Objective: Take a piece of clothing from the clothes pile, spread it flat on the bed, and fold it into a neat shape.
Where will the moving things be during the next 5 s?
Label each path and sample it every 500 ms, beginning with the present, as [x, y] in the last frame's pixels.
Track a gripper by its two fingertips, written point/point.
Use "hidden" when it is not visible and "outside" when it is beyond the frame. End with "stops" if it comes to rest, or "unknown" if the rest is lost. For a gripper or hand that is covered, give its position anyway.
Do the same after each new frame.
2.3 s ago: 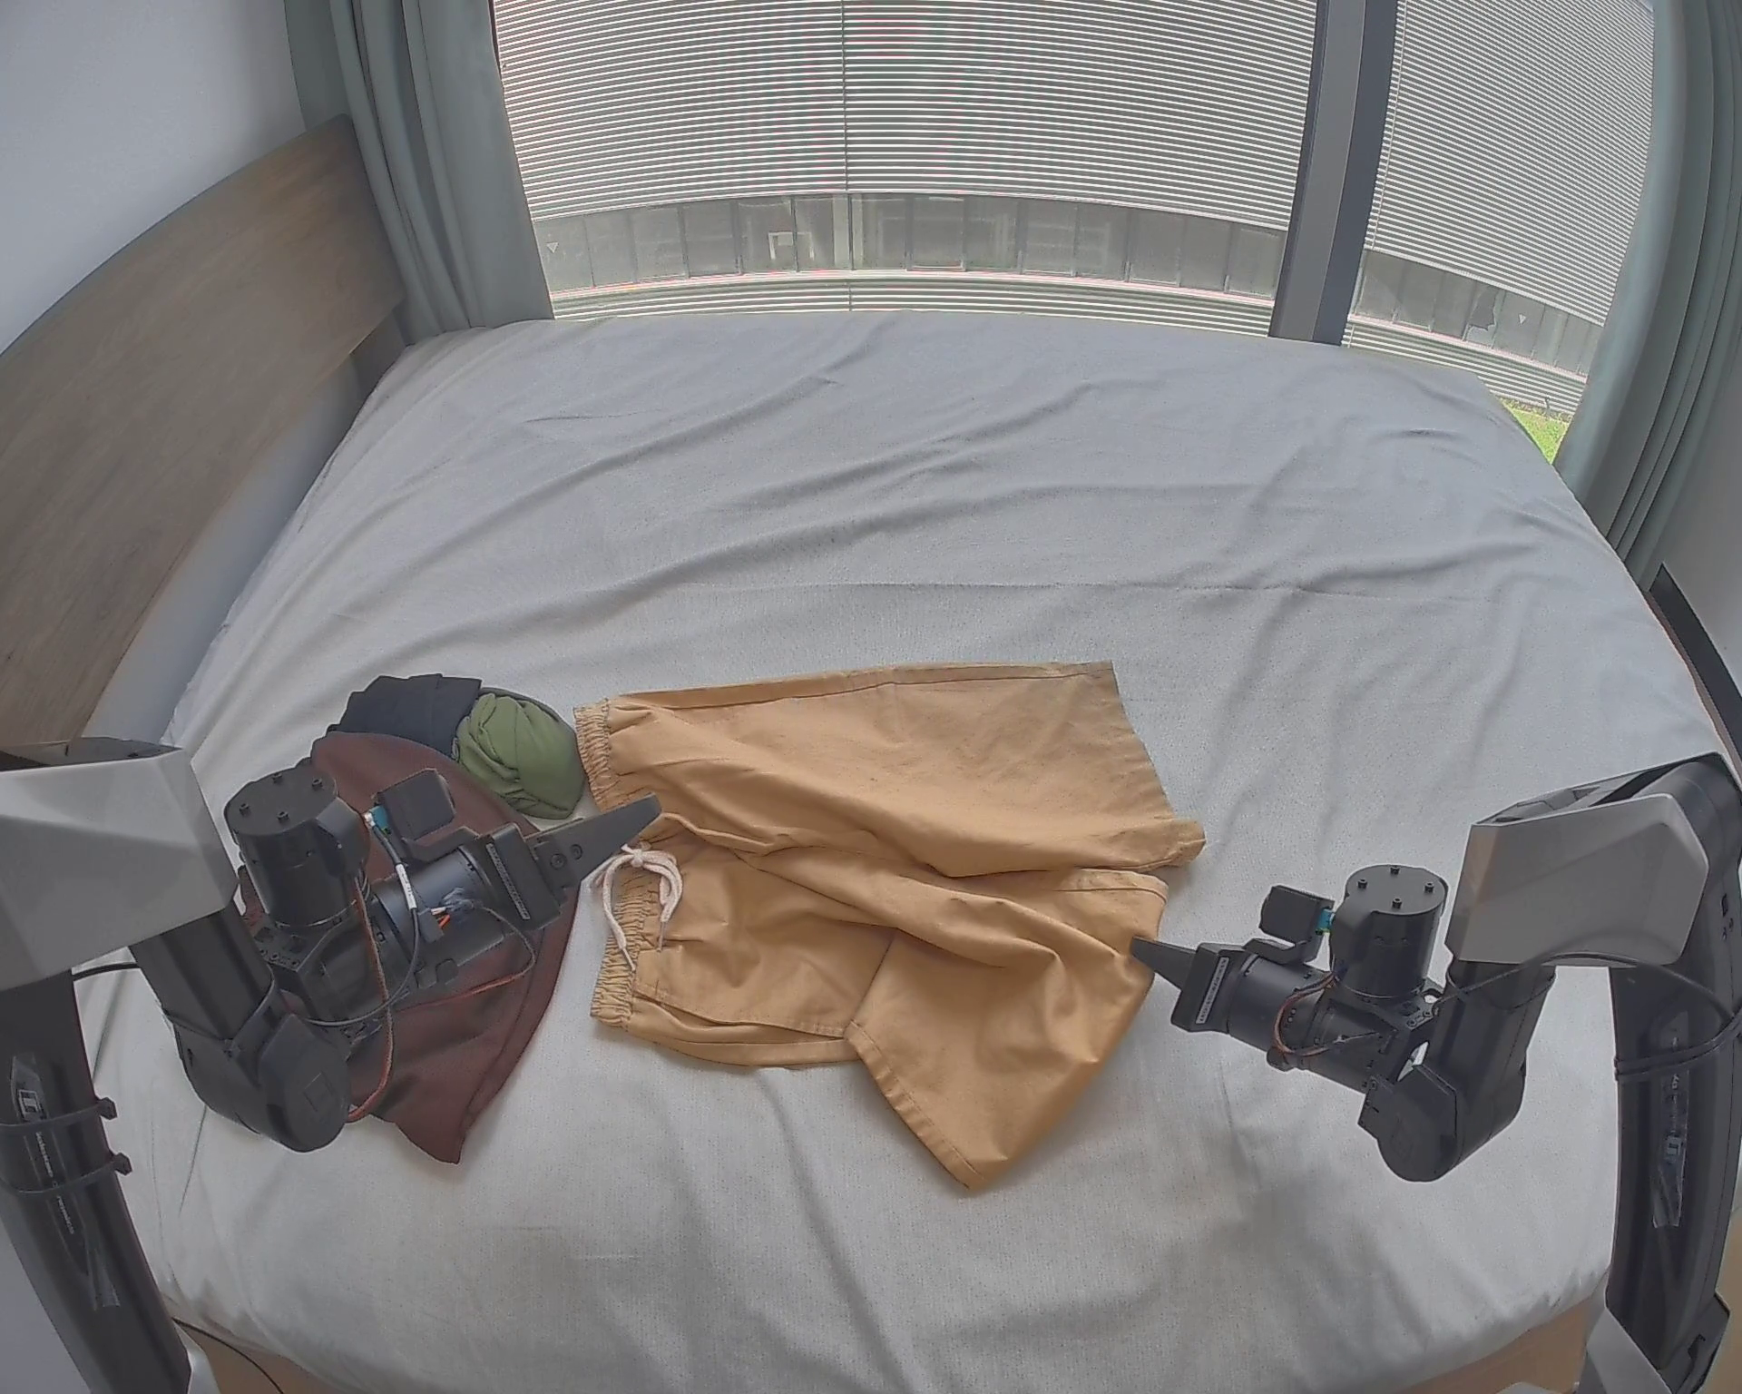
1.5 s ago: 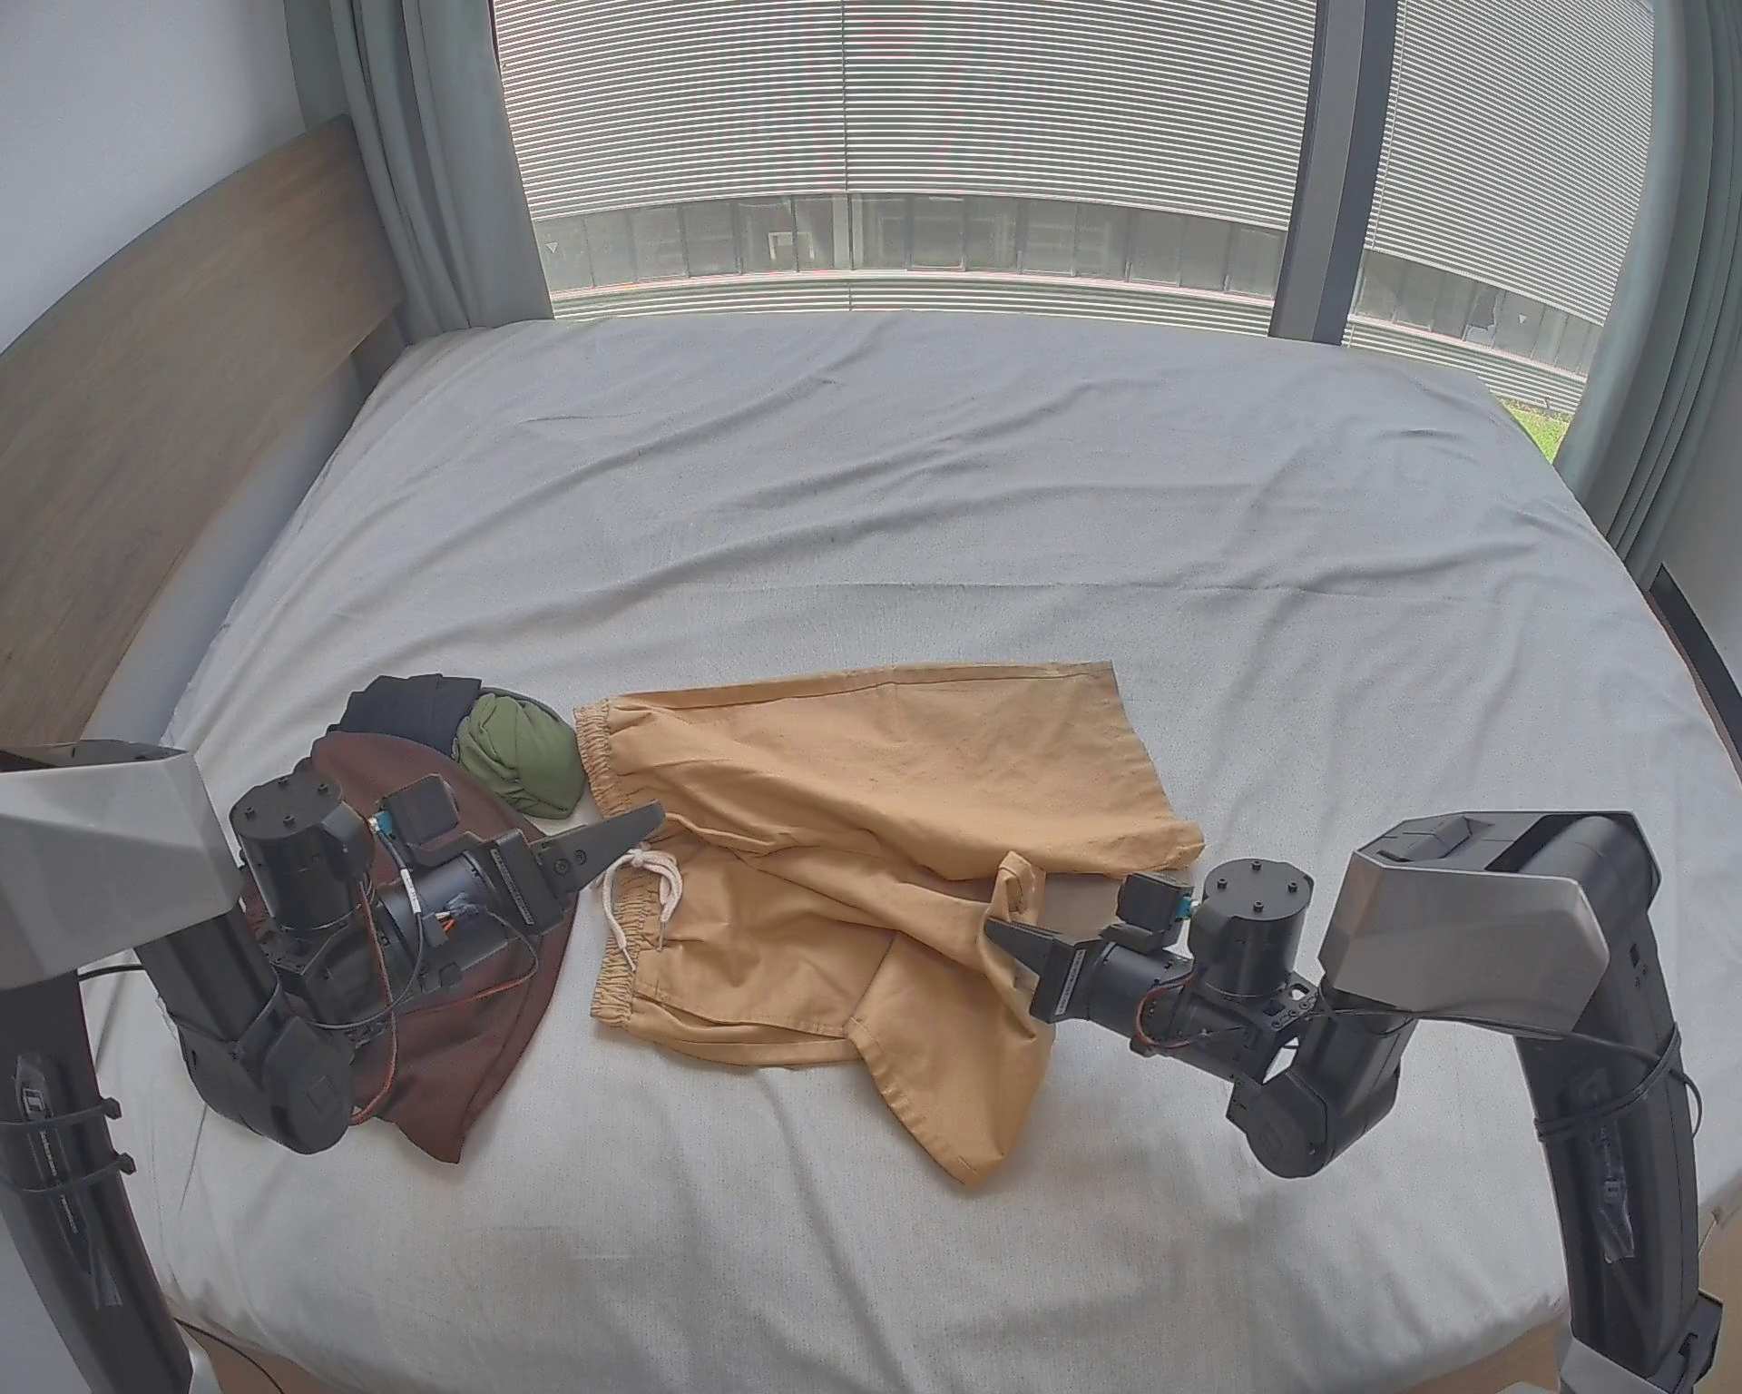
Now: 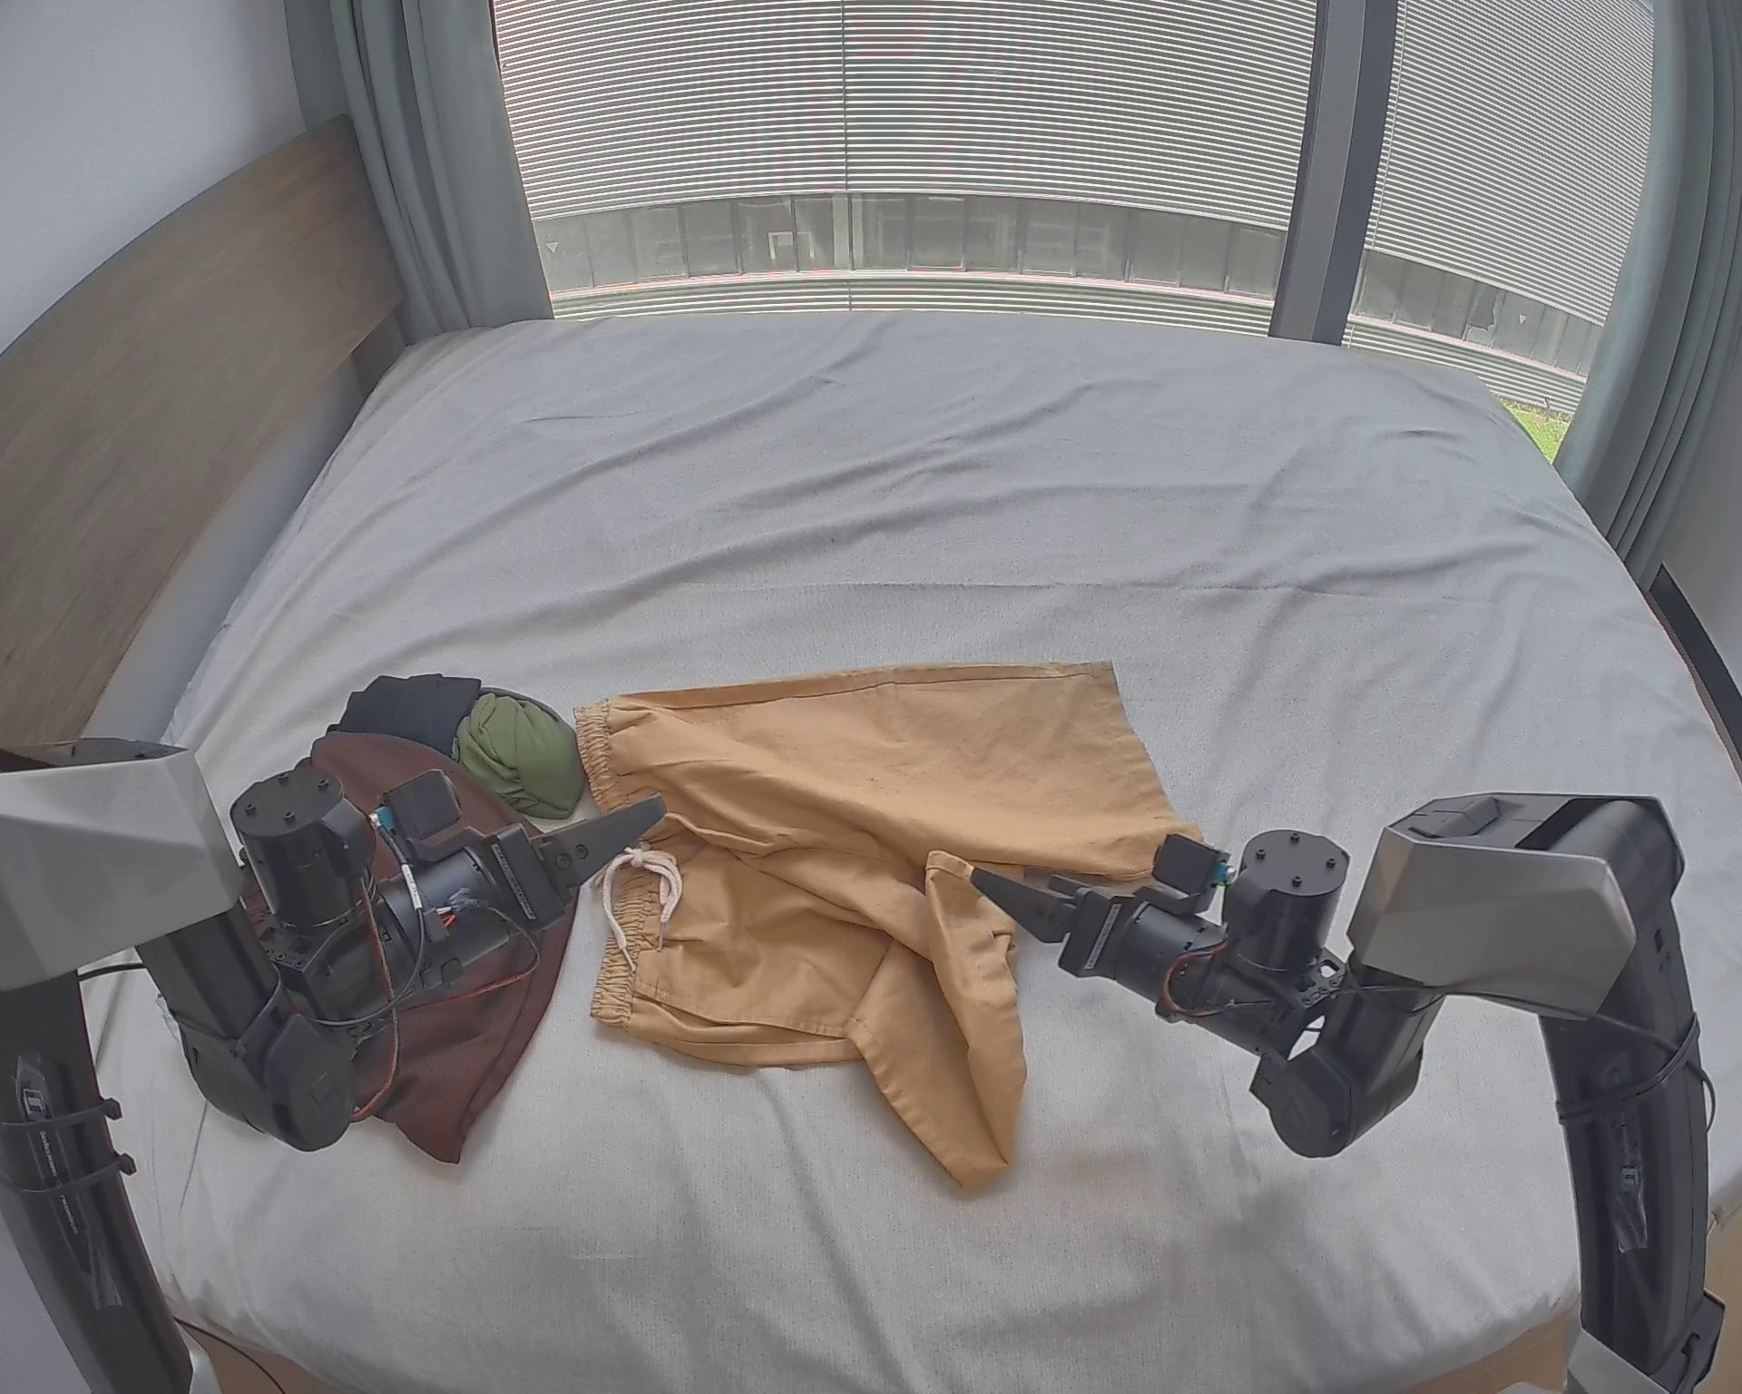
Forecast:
robot's right gripper: [977, 868]/[1052, 876] [1000, 878]/[1079, 879] [955, 913]/[1039, 895] [963, 992]/[1048, 973] [917, 1006]/[1001, 994] [916, 988]/[998, 983] [913, 1000]/[991, 995] [974, 997]/[979, 996] [1106, 958]/[1110, 959] [1218, 920]/[1222, 922] [1170, 995]/[1195, 1003]

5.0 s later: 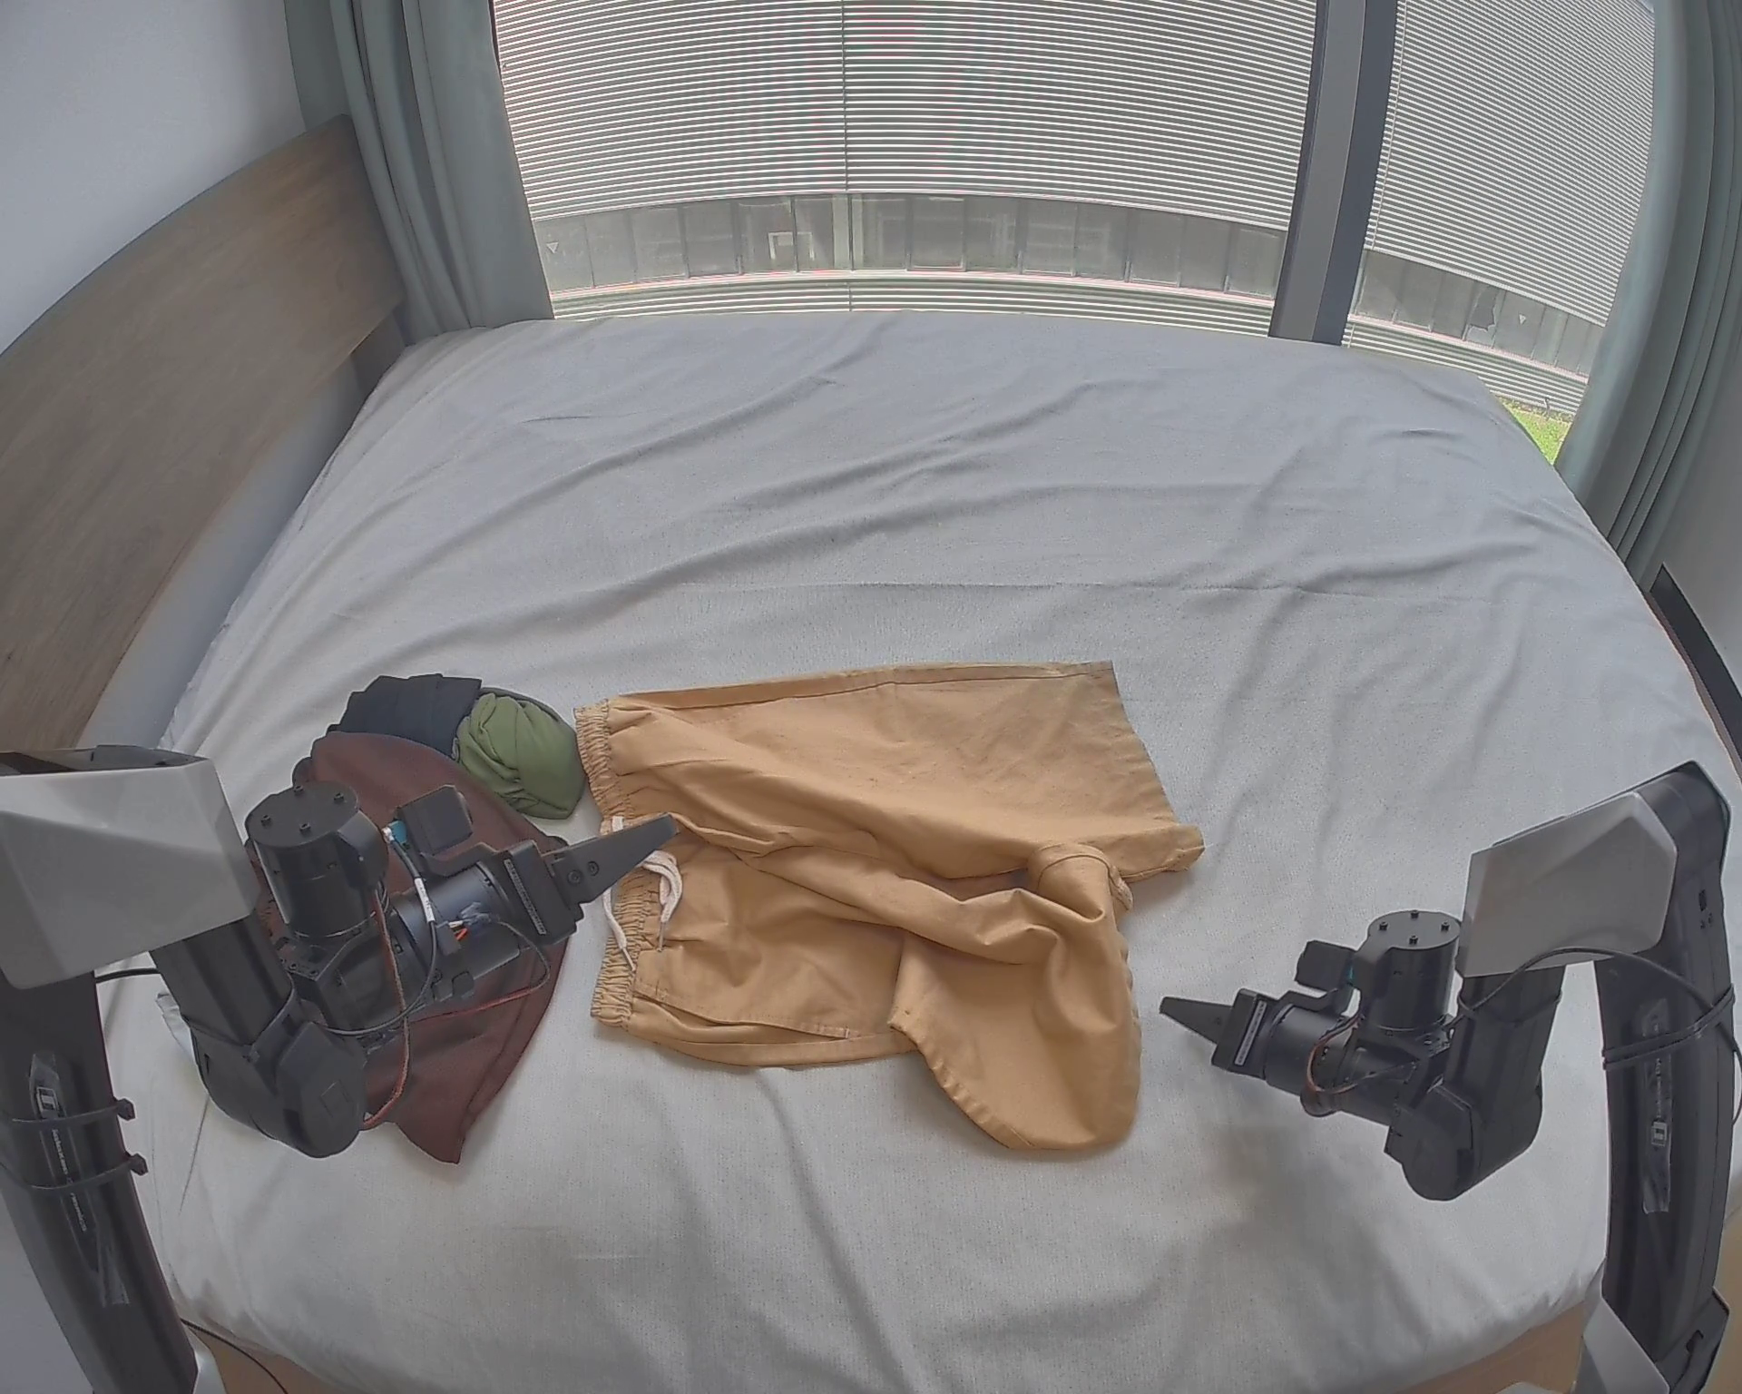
robot's left gripper: [598, 842]/[666, 823] [598, 842]/[666, 824] [598, 843]/[667, 826] [602, 845]/[672, 828] [602, 845]/[671, 828] [602, 844]/[671, 826] [601, 842]/[671, 824] [601, 840]/[670, 822] [602, 841]/[671, 823] [604, 855]/[674, 838] [605, 886]/[676, 868]
robot's right gripper: [1170, 995]/[1195, 1003] [1070, 1025]/[1145, 1036] [1078, 1029]/[1154, 1041] [1052, 1021]/[1130, 1029] [1006, 1045]/[1077, 1065] [1029, 992]/[1089, 1031] [1031, 1000]/[1092, 1039] [1072, 1023]/[1075, 1025] [1192, 950]/[1195, 953] [1210, 964]/[1213, 965] [1217, 969]/[1236, 979]

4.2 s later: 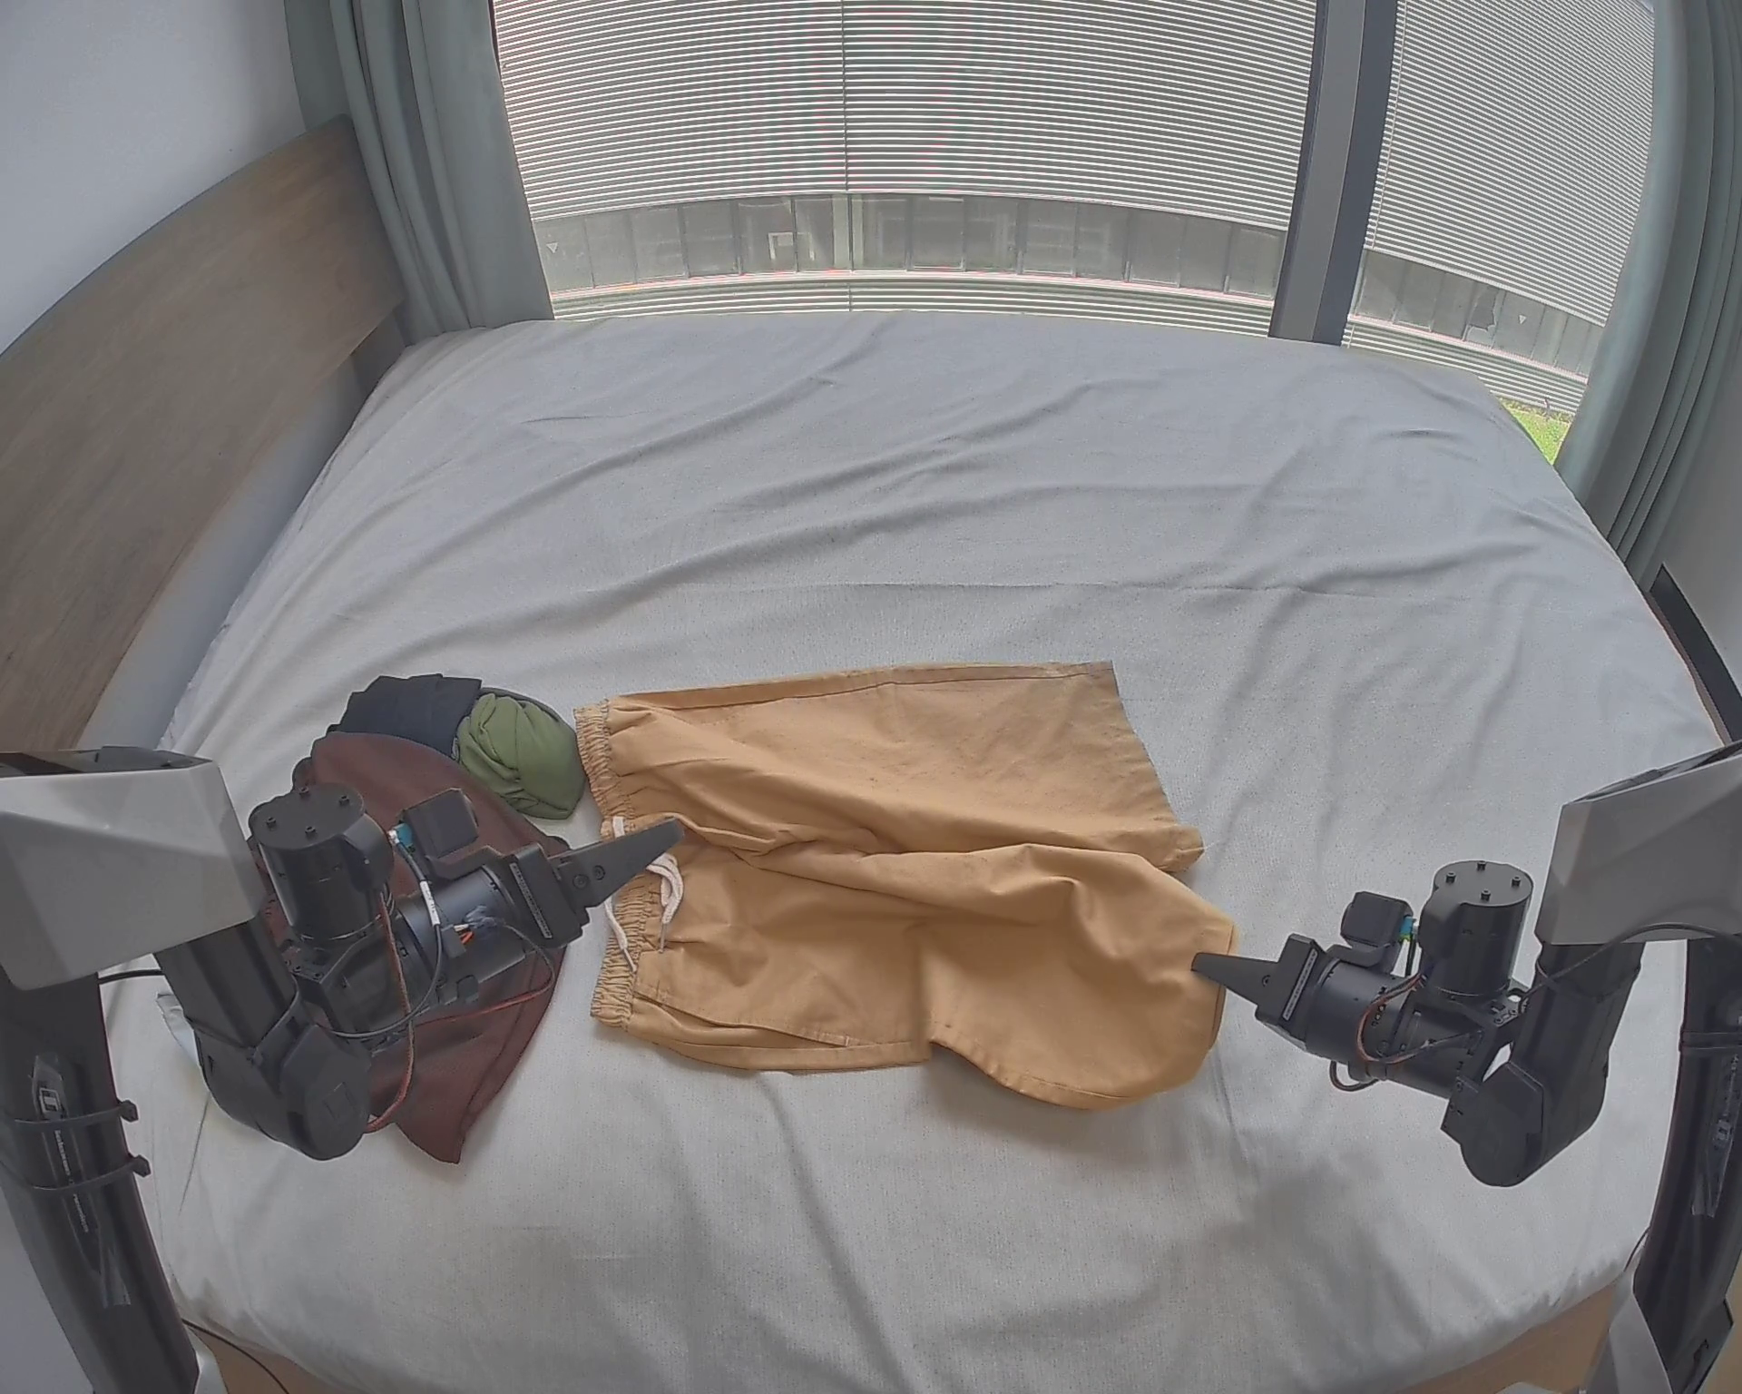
robot's left gripper: [602, 845]/[672, 827] [607, 869]/[677, 852] [595, 907]/[666, 890] [559, 953]/[634, 941] [562, 981]/[638, 965] [585, 996]/[660, 978] [609, 995]/[682, 974] [636, 990]/[641, 988] stops
robot's right gripper: [1200, 954]/[1203, 956] [1223, 969]/[1226, 970] [1197, 958]/[1256, 987] [1192, 973]/[1259, 991] [1195, 974]/[1262, 993] [1194, 977]/[1261, 996] [1196, 978]/[1263, 997] [1185, 1020]/[1257, 1030] [1161, 1069]/[1236, 1072] [1121, 1076]/[1197, 1071] [1096, 1103]/[1172, 1092]

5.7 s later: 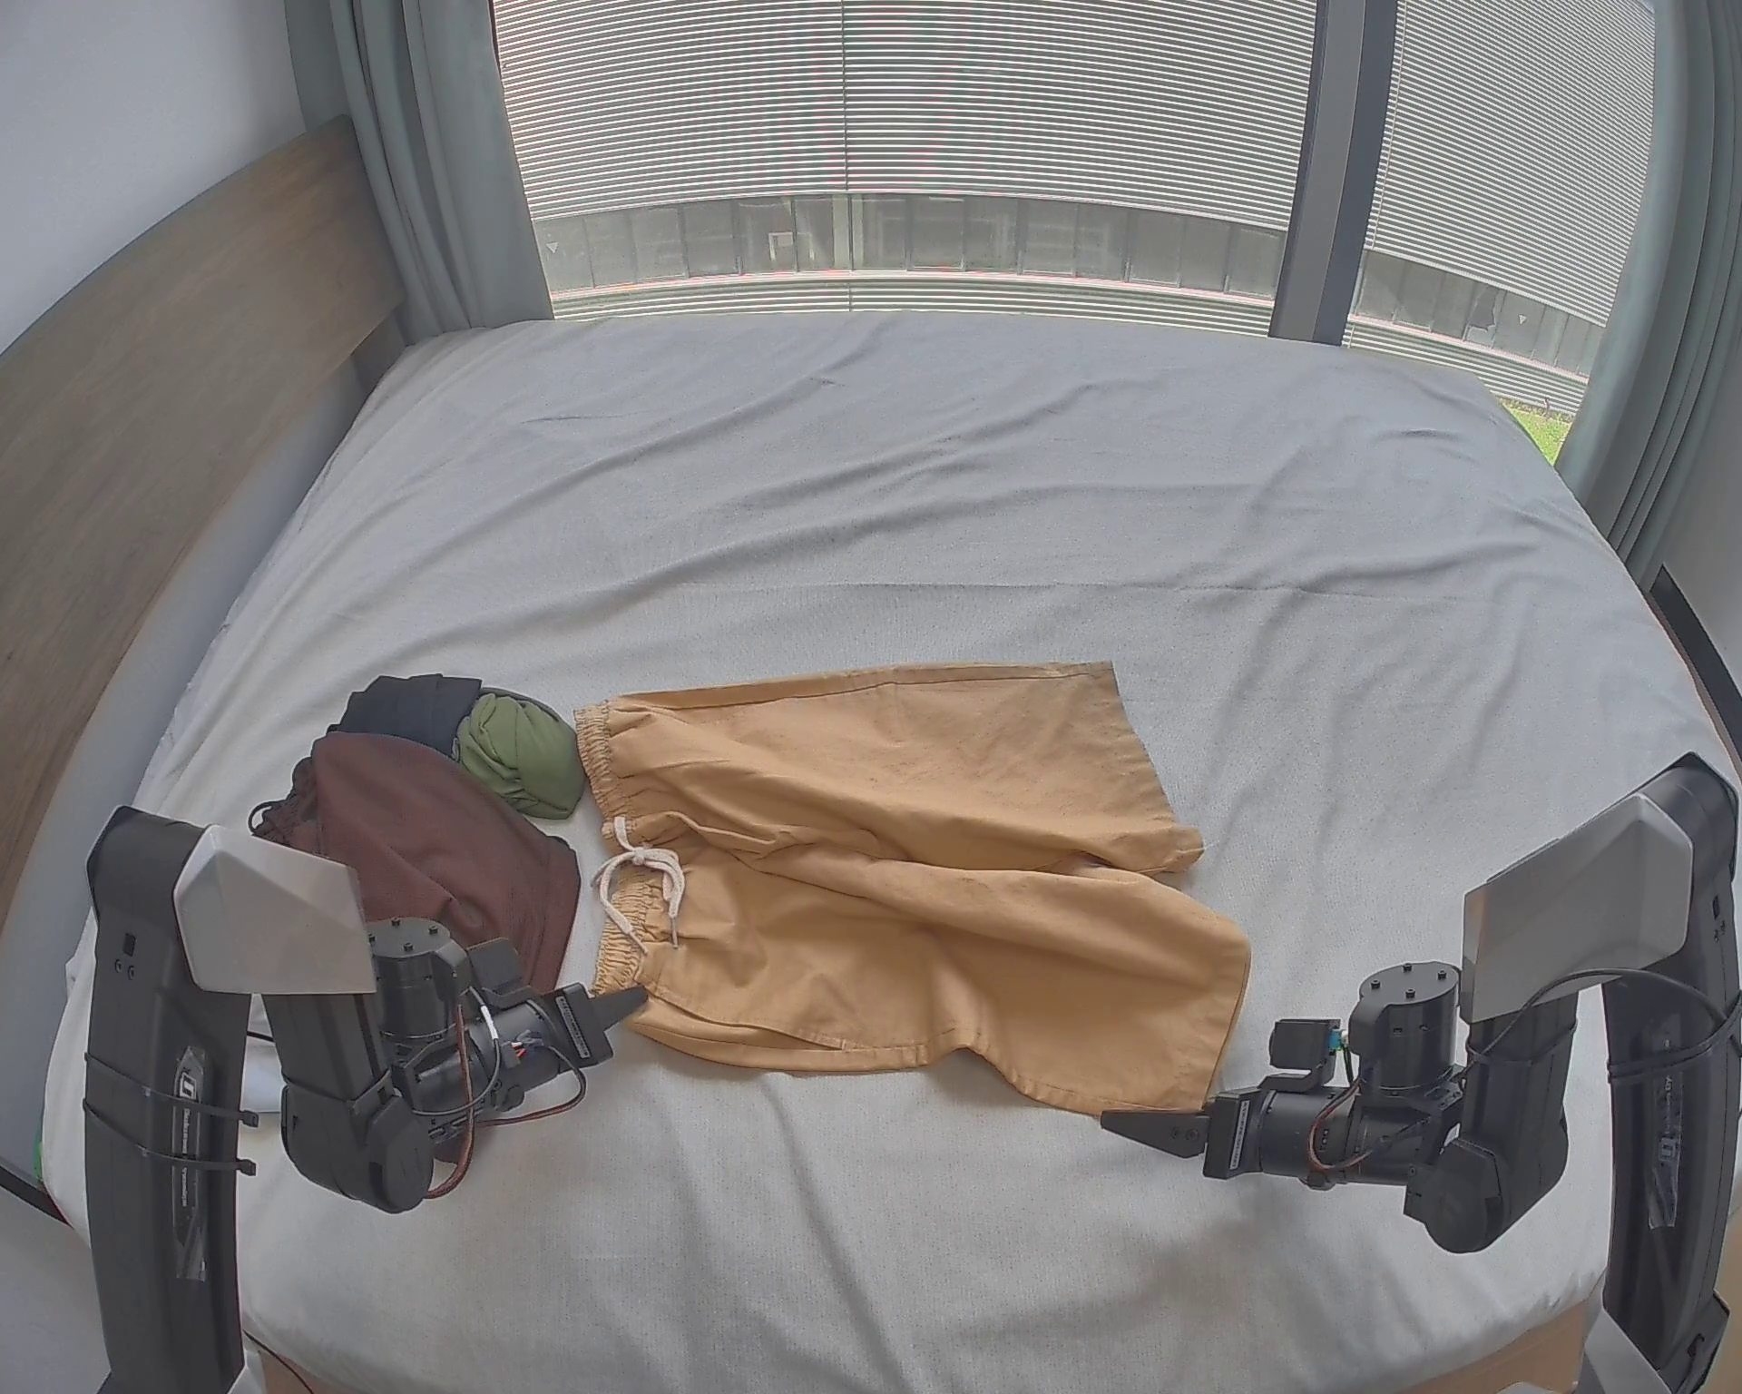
tan drawstring shorts: [909, 879] [909, 885] [907, 907] [904, 946] [904, 959] stops
robot's left gripper: [636, 991]/[641, 989] [636, 991]/[642, 990] [610, 1013]/[615, 1011] [586, 1073]/[592, 1072] [586, 1114]/[593, 1114] [570, 1130]/[616, 1133] [550, 1117]/[637, 1122] stops
robot's right gripper: [1106, 1112]/[1180, 1101] [1157, 1103]/[1161, 1103] [1179, 1128]/[1183, 1128] [1204, 1172]/[1208, 1172] [1213, 1187]/[1217, 1187] [1214, 1185]/[1221, 1184] [1234, 1003]/[1303, 1007] [1209, 915]/[1271, 944] [1156, 909]/[1219, 947] [1154, 903]/[1213, 948] [1185, 926]/[1188, 928]

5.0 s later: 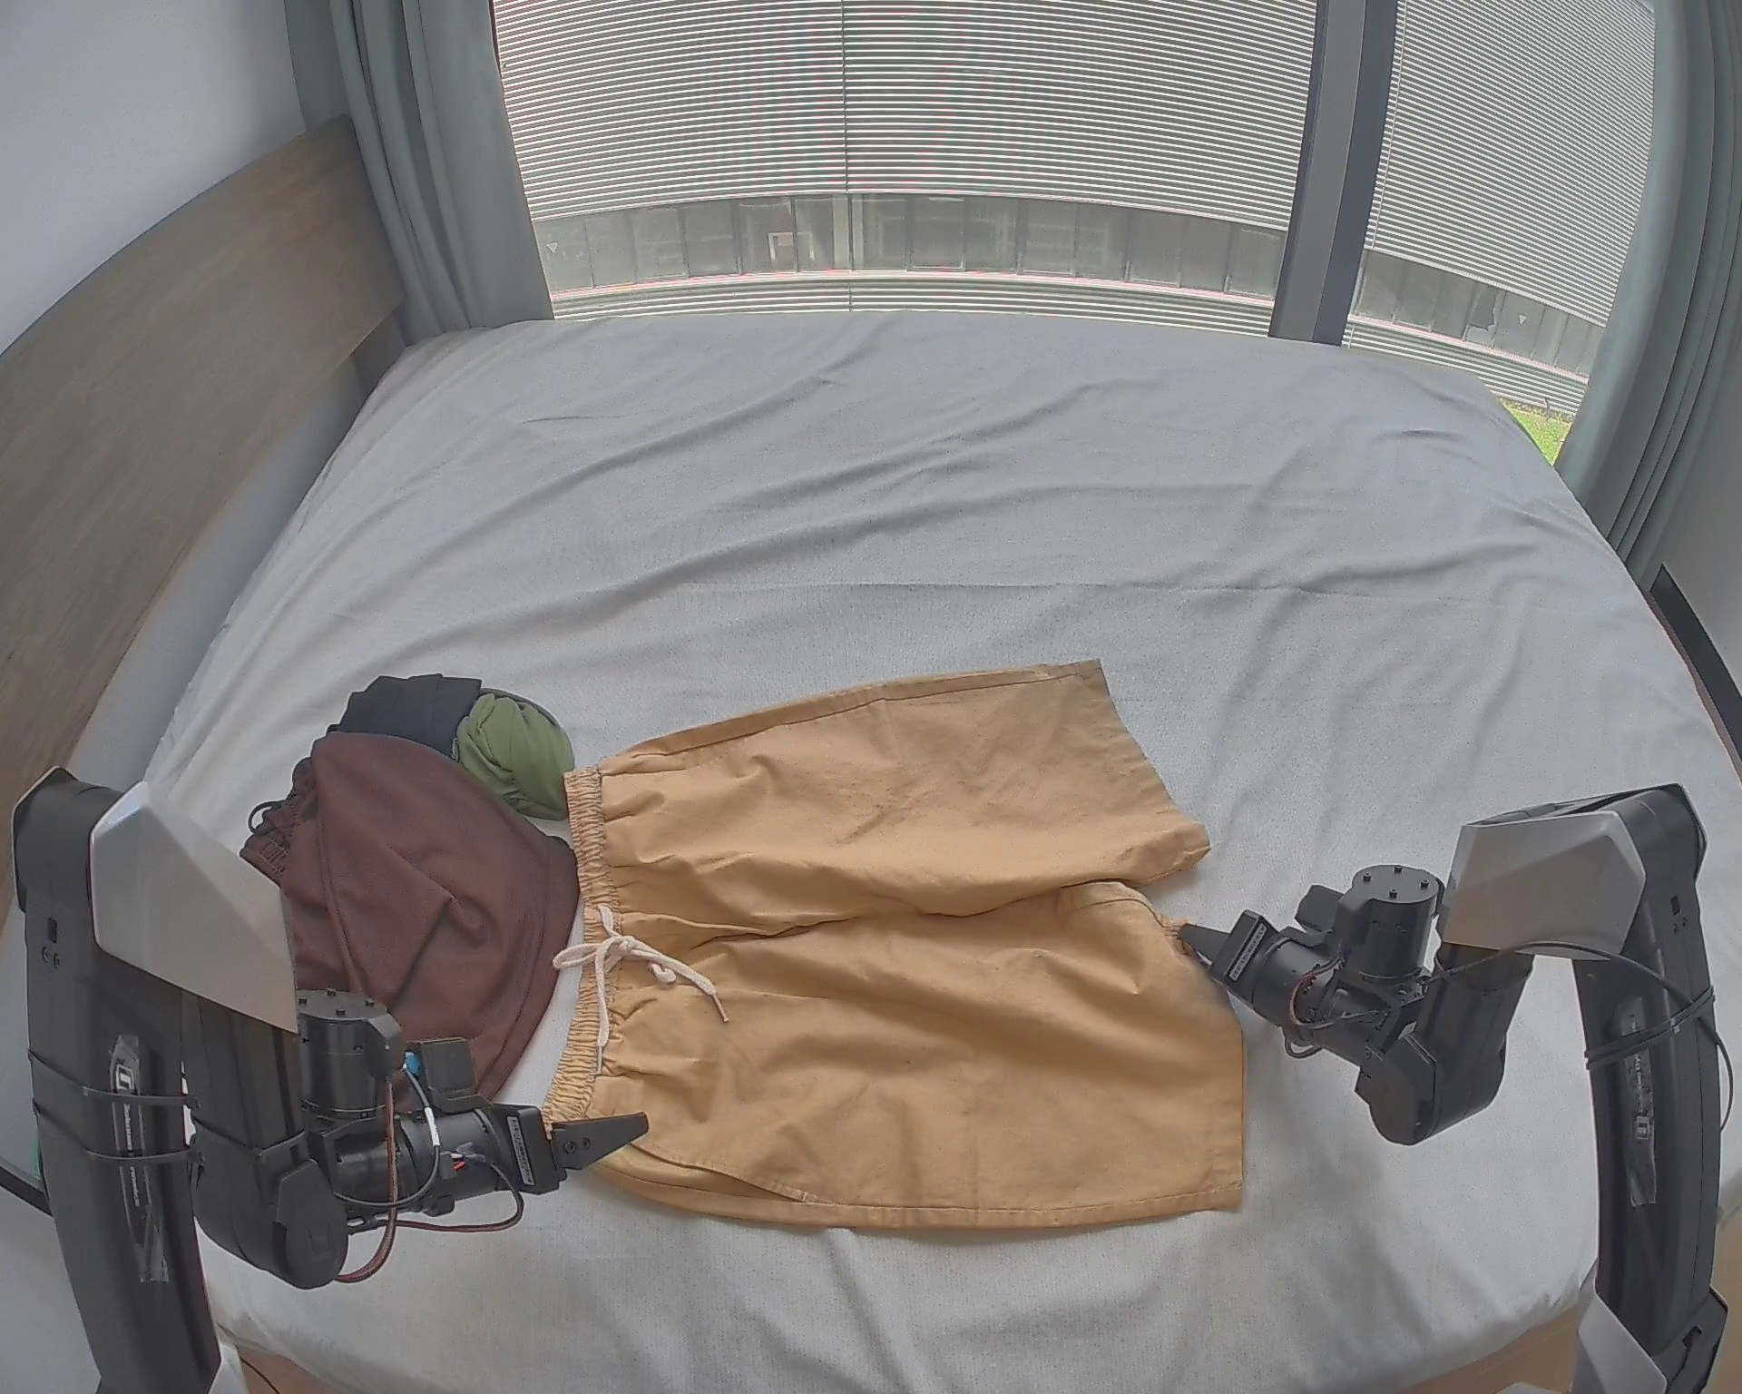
robot's left gripper: [554, 1115]/[641, 1121] [554, 1115]/[642, 1121] [549, 1115]/[636, 1120] [539, 1118]/[626, 1120] [541, 1119]/[628, 1121] [579, 1116]/[586, 1116] [582, 1117]/[589, 1117] [583, 1117]/[590, 1117] [584, 1117]/[591, 1117] [584, 1116]/[591, 1116] [584, 1153]/[591, 1154]
robot's right gripper: [1185, 926]/[1188, 928] [1216, 894]/[1219, 896] [1213, 880]/[1235, 897] [1222, 864]/[1283, 904] [1224, 865]/[1285, 905] [1220, 971]/[1297, 985] [1209, 1148]/[1291, 1142] [1177, 1167]/[1261, 1158] [1162, 1165]/[1238, 1161] [1204, 1162]/[1208, 1162] [1226, 1169]/[1231, 1169]

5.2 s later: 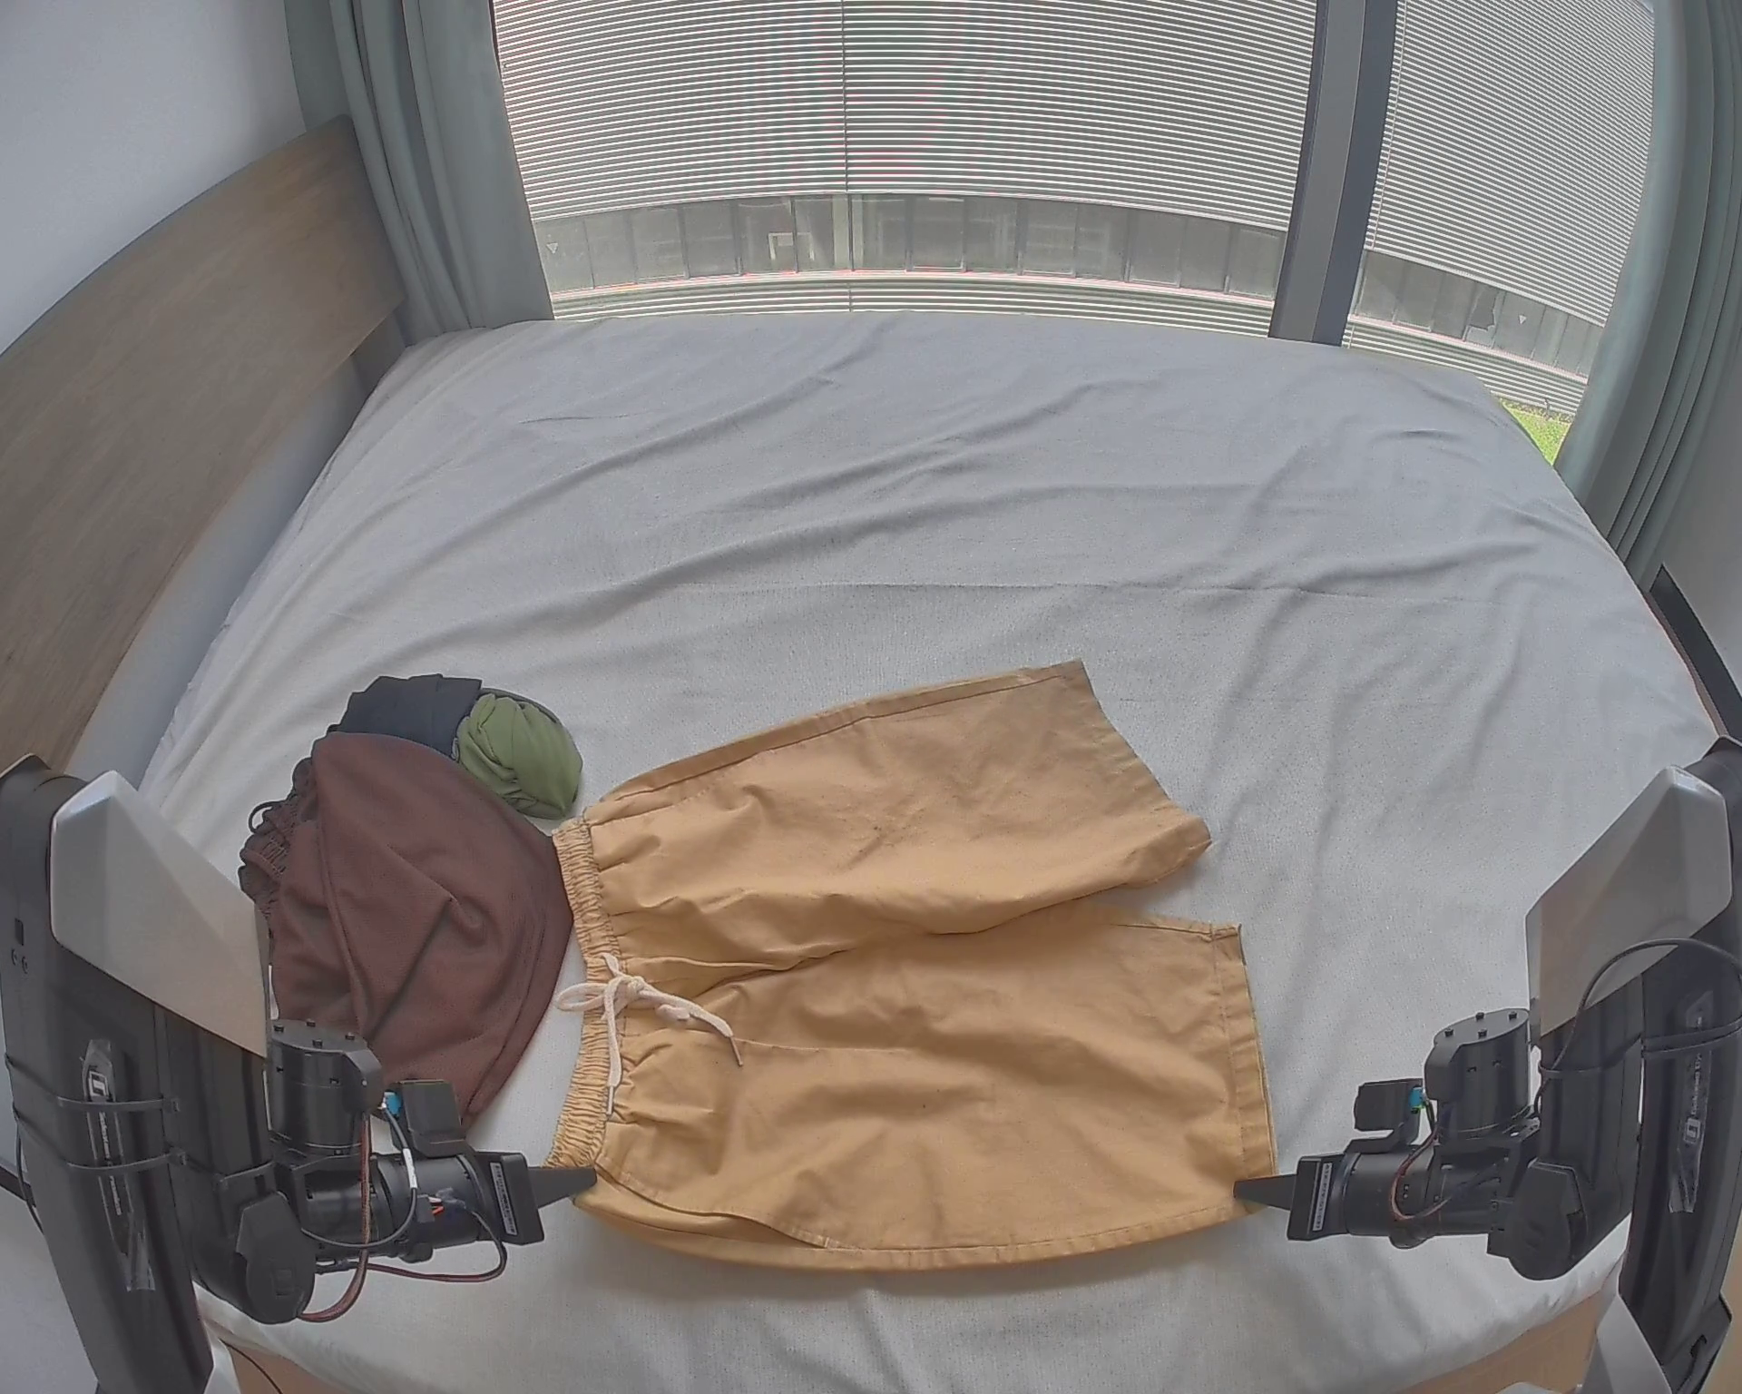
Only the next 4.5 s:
tan drawstring shorts: [912, 988] [915, 991] [912, 975] [900, 929] [898, 881] [901, 861] [905, 849] [904, 841] [899, 835] [895, 830]
robot's left gripper: [584, 1174]/[591, 1175] [597, 1191]/[604, 1191] [595, 1154]/[601, 1155] [591, 1052]/[597, 1051] [581, 1004]/[588, 1002] [574, 961]/[579, 959] [567, 933]/[572, 930] [561, 912]/[567, 907] [555, 897]/[561, 893] [545, 885]/[550, 879]
robot's right gripper: [1240, 1181]/[1244, 1180] [1247, 1167]/[1252, 1166] [1261, 1091]/[1266, 1091] [1260, 959]/[1264, 959] [1259, 850]/[1263, 851] [1247, 775]/[1251, 775] [1224, 695]/[1229, 696] [1201, 645]/[1206, 646] [1165, 629]/[1170, 631] [1141, 628]/[1146, 629]

